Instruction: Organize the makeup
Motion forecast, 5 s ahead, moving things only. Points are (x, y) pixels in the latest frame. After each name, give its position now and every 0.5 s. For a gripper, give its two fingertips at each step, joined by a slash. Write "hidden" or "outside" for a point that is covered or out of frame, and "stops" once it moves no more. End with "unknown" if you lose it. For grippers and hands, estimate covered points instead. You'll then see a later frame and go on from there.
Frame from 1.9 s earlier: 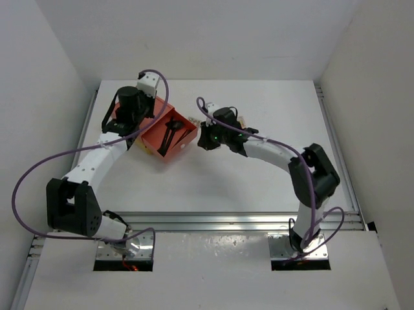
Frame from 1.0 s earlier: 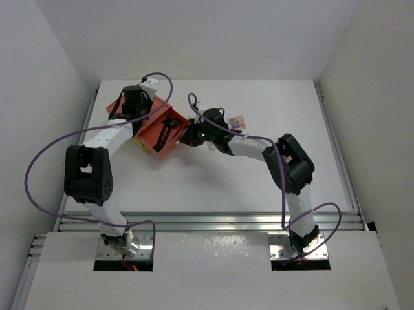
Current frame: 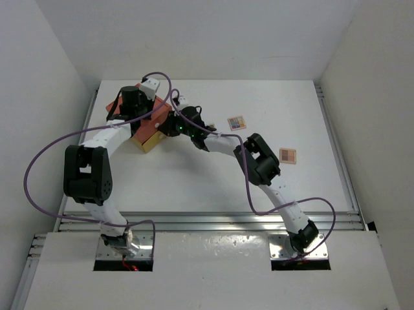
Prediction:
yellow drawer with white knob: (143, 124) (143, 124) (143, 124) (143, 124) (143, 124) (143, 124) (143, 124) (143, 123) (148, 127) (162, 140) (168, 144)
robot's right gripper: (159, 128)/(160, 128) (162, 143)/(170, 140) (158, 139)/(165, 135) (160, 137)/(162, 136) (176, 155)/(176, 155) (158, 137)/(166, 132) (159, 137)/(167, 132) (160, 136)/(163, 134) (164, 138)/(166, 136) (181, 157)/(183, 155) (179, 165)/(190, 153)

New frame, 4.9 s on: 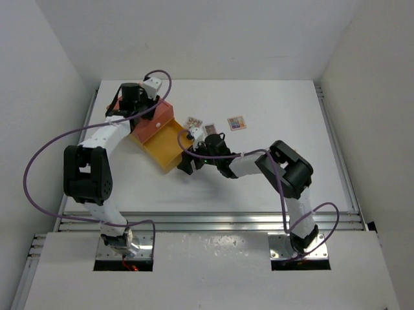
long brown eyeshadow palette: (212, 136) (212, 136) (212, 136) (212, 136) (212, 136) (215, 136) (218, 138) (221, 139) (222, 141) (211, 125) (179, 137)
robot's left gripper: (148, 107)/(155, 111) (166, 101)/(177, 112) (213, 116)/(229, 123) (209, 129)/(228, 130) (205, 137)/(224, 136) (209, 135)/(220, 135) (213, 133)/(223, 135) (215, 137)/(228, 142) (217, 138)/(226, 142) (222, 124)/(230, 130) (172, 133)/(180, 140)
robot's right gripper: (178, 165)/(188, 155) (209, 153)/(224, 141) (261, 149)/(283, 151) (265, 154)/(287, 157) (264, 158)/(286, 160) (263, 157)/(285, 159) (264, 157)/(286, 159) (265, 156)/(288, 158) (266, 157)/(288, 158) (266, 155)/(289, 155) (265, 150)/(288, 150)

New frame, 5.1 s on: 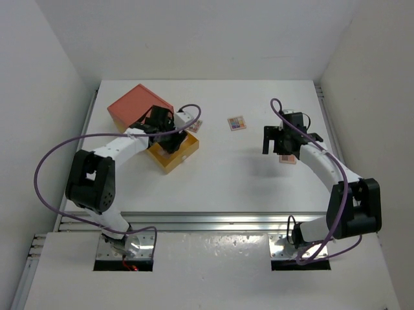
clear palette with round pans: (193, 124) (193, 124) (193, 124) (193, 124) (193, 124) (193, 125) (193, 124) (203, 118) (205, 119) (178, 139) (169, 151)
robot's left gripper: (171, 140)/(178, 148) (170, 137)/(177, 145) (167, 135)/(176, 146) (180, 107)/(193, 120) (191, 114)/(207, 122) (185, 122)/(201, 129) (187, 123)/(202, 130) (195, 123)/(205, 129) (203, 102)/(214, 110) (172, 129)/(182, 140) (163, 147)/(172, 156)
robot's right gripper: (265, 150)/(287, 151) (265, 151)/(288, 151) (266, 150)/(289, 150) (266, 150)/(289, 150) (267, 151)/(289, 151) (266, 152)/(289, 152) (266, 152)/(288, 152) (266, 153)/(289, 153) (269, 151)/(292, 153) (279, 155)/(301, 159) (280, 163)/(301, 166)

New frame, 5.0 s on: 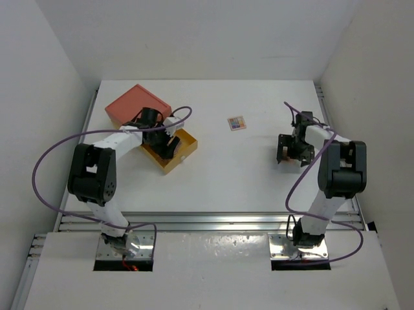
square brown eyeshadow palette: (288, 156) (289, 155) (288, 155) (282, 151) (202, 119) (182, 139) (179, 144) stops
robot's left gripper: (163, 147)/(172, 156) (163, 150)/(173, 160) (159, 148)/(172, 160) (152, 115)/(168, 127) (123, 115)/(146, 119) (121, 121)/(144, 125) (121, 123)/(144, 127) (122, 123)/(145, 127) (124, 124)/(147, 128) stops
robot's right gripper: (280, 163)/(301, 166) (278, 157)/(299, 160) (281, 156)/(295, 158) (273, 149)/(287, 151) (185, 122)/(196, 114) (171, 145)/(179, 136) (168, 150)/(179, 136) (184, 108)/(202, 98) (230, 125)/(248, 122) (227, 129)/(243, 124) (226, 127)/(243, 125)

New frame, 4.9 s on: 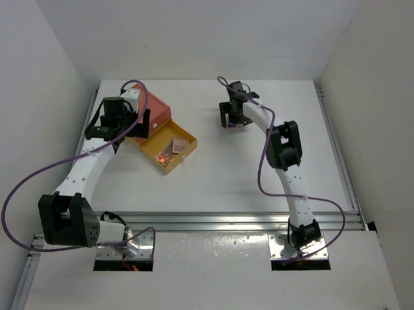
yellow drawer with white knob: (166, 145) (166, 145) (166, 145) (166, 145) (166, 145) (166, 145) (166, 145) (166, 145) (161, 142) (154, 136) (149, 130)
multicolour eyeshadow palette: (235, 122) (234, 122) (227, 115) (162, 141) (170, 146) (171, 147) hidden hidden hidden hidden hidden
robot's left gripper: (125, 124)/(147, 128) (125, 124)/(147, 128) (125, 124)/(147, 128) (123, 126)/(145, 129) (124, 126)/(147, 130) (135, 122)/(155, 130) (184, 147)/(186, 152) (182, 170)/(182, 170) (173, 165)/(173, 165) (168, 155)/(168, 155) (162, 148)/(162, 148)
robot's right gripper: (226, 127)/(244, 125) (228, 126)/(242, 126) (222, 119)/(237, 118) (160, 149)/(171, 141) (169, 152)/(182, 141) (171, 145)/(184, 134) (232, 133)/(249, 129) (241, 150)/(258, 148) stops

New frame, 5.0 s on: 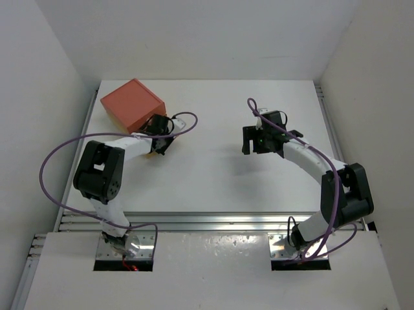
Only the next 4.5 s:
yellow drawer with white knob: (149, 130) (148, 128) (148, 128) (148, 128) (145, 126) (140, 121) (137, 117) stops
robot's left gripper: (161, 147)/(161, 147) (164, 144)/(164, 144) (156, 99)/(156, 99) (135, 103)/(136, 103) (137, 101)/(137, 101) (138, 101)/(138, 101) (139, 100)/(139, 100) (139, 100)/(139, 100) (118, 87)/(120, 87) (78, 123)/(81, 122)
robot's right gripper: (244, 150)/(261, 148) (243, 149)/(261, 147) (216, 134)/(217, 134) (180, 126)/(180, 126) (166, 133)/(166, 133) (160, 128)/(161, 128) (159, 124)/(159, 124) (170, 134)/(170, 134) (222, 113)/(241, 111) (274, 125)/(295, 130)

